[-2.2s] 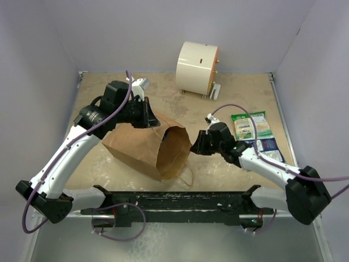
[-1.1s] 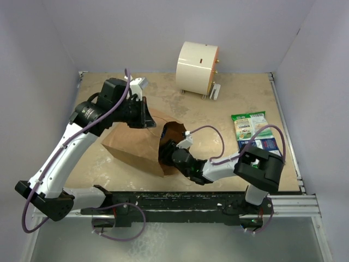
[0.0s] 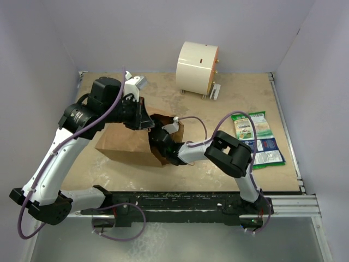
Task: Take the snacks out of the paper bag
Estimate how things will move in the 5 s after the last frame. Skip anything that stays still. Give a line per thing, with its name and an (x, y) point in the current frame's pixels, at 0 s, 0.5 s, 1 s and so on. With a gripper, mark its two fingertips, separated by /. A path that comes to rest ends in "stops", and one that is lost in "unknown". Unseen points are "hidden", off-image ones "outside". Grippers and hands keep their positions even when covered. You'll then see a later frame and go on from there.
brown paper bag: (140, 138) (139, 136) (141, 135) (144, 139) (146, 142) (147, 142) stops
teal snack packet: hidden hidden (149, 131) (155, 134) (167, 141) (195, 143) (230, 128) (243, 114) (249, 111) (249, 116) (249, 121)
robot's left gripper: (155, 125)/(155, 125) (152, 129)/(152, 129) (145, 125)/(145, 125) (140, 125)/(140, 125) (142, 127)/(142, 127) (144, 126)/(144, 126) (144, 127)/(144, 127) (147, 129)/(147, 129) stops
robot's right gripper: (140, 125)/(145, 131) (137, 122)/(137, 123) (144, 122)/(144, 122) (157, 128)/(157, 128) (169, 135)/(169, 135) (195, 140)/(195, 140) (239, 119)/(239, 119) (256, 105)/(256, 105) (260, 107)/(260, 107) (260, 119)/(260, 119) (257, 125)/(258, 127)

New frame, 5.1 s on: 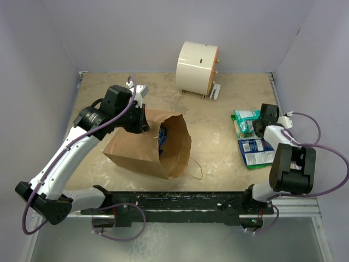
brown paper bag: (149, 144) (149, 144) (148, 142) (142, 147) (142, 148) (142, 149) (143, 149) (142, 146) (138, 144) stops
dark blue and green snack packet: (161, 139) (161, 139) (157, 141) (154, 145) (156, 146) (158, 146) (159, 145) hidden hidden hidden hidden
robot's left gripper: (150, 129)/(150, 129) (149, 128)/(149, 128) (143, 135)/(143, 135) (141, 138)/(141, 138) (145, 143)/(145, 143) (148, 140)/(148, 140) (149, 137)/(149, 137) (150, 138)/(150, 138) (151, 138)/(151, 138) (145, 135)/(145, 135) (142, 133)/(142, 133)
robot's right gripper: (256, 126)/(257, 129) (250, 127)/(258, 138) (222, 119)/(236, 125) (178, 144)/(190, 141) (177, 155)/(185, 147) (163, 165)/(171, 162) (145, 157)/(152, 160) (139, 146)/(147, 153) (139, 142)/(141, 143) (142, 134)/(142, 135) (156, 138)/(156, 138)

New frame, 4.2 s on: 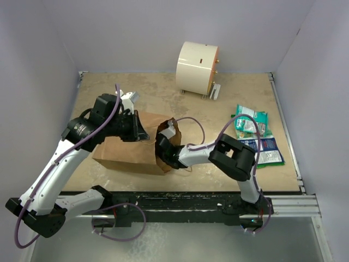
small blue snack bar: hidden hidden (164, 136) (188, 135) (215, 133) hidden (254, 139) stops
robot's left gripper: (149, 137)/(149, 137) (143, 134)/(143, 134) (141, 133)/(141, 133) (142, 130)/(142, 130) (140, 130)/(140, 130) (143, 129)/(143, 129) (146, 129)/(146, 129) (146, 129)/(146, 129) (130, 118)/(130, 118) (123, 115)/(123, 115) (132, 134)/(132, 134)
robot's right gripper: (140, 140)/(141, 140) (147, 135)/(147, 135) (163, 140)/(163, 140) (187, 150)/(187, 150) (220, 134)/(221, 134) (255, 132)/(256, 133) (257, 135)/(257, 135) (248, 135)/(253, 146) (242, 125)/(254, 136) (217, 129)/(230, 132) (177, 137)/(187, 135)

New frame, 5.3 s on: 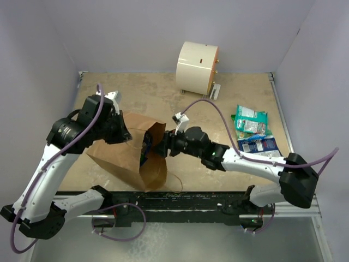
brown paper bag: (130, 150) (130, 152) (130, 152) (130, 150) (129, 149) (128, 144) (133, 141) (137, 141) (139, 142) (138, 142) (134, 142)
robot's left gripper: (132, 137)/(132, 137) (138, 134)/(138, 134) (145, 124)/(145, 124) (146, 126)/(146, 126) (146, 129)/(146, 129) (149, 129)/(149, 129) (144, 131)/(144, 131) (139, 130)/(139, 130) (142, 130)/(142, 130) (149, 131)/(149, 131) (143, 141)/(143, 141)
robot's right gripper: (152, 149)/(160, 145) (166, 157)/(177, 150) (160, 160)/(170, 155) (144, 142)/(153, 139) (134, 138)/(145, 133) (126, 132)/(136, 127) (131, 127)/(131, 127) (146, 124)/(146, 124) (144, 135)/(149, 132) (129, 153)/(137, 137) (132, 145)/(138, 137)

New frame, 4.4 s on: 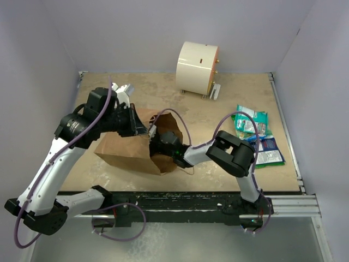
brown paper bag: (139, 142) (135, 142) (133, 142) (133, 145) (132, 145) (129, 144) (128, 145) (128, 146) (128, 147) (128, 146) (124, 144)
robot's left gripper: (148, 131)/(148, 131) (144, 139)/(144, 139) (135, 147)/(135, 147) (135, 148)/(135, 148) (140, 146)/(140, 146) (141, 146)/(141, 146) (139, 145)/(139, 145) (138, 144)/(138, 144) (139, 142)/(139, 142) (146, 140)/(146, 140) (147, 141)/(147, 141)
robot's right gripper: (132, 153)/(141, 139) (130, 147)/(137, 138) (147, 141)/(147, 141) (137, 151)/(141, 143) (129, 155)/(138, 140) (128, 152)/(130, 149) (136, 152)/(136, 152) (148, 151)/(148, 151) (137, 153)/(141, 147) (120, 157)/(128, 141) (117, 147)/(120, 139)

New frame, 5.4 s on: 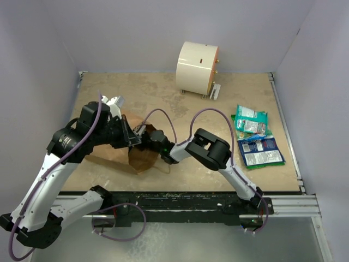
brown paper bag: (122, 144) (123, 145) (123, 148) (121, 147) (122, 147) (123, 148) (121, 147) (119, 145) (121, 148) (127, 145) (131, 142)
robot's left gripper: (141, 141)/(141, 141) (138, 141)/(138, 141) (149, 136)/(149, 136) (148, 134)/(148, 134) (140, 134)/(140, 134) (136, 137)/(136, 137) (145, 135)/(145, 135) (136, 138)/(136, 138) (142, 137)/(142, 137) (154, 112)/(154, 112) (152, 109)/(152, 109)
robot's right gripper: (129, 139)/(129, 139) (135, 143)/(136, 141) (112, 158)/(117, 141) (118, 146)/(119, 144) (131, 145)/(131, 145) (139, 146)/(139, 146) (116, 162)/(119, 144) (129, 146)/(129, 145) (143, 141)/(144, 140) (160, 143)/(173, 137) (172, 146)/(184, 142)

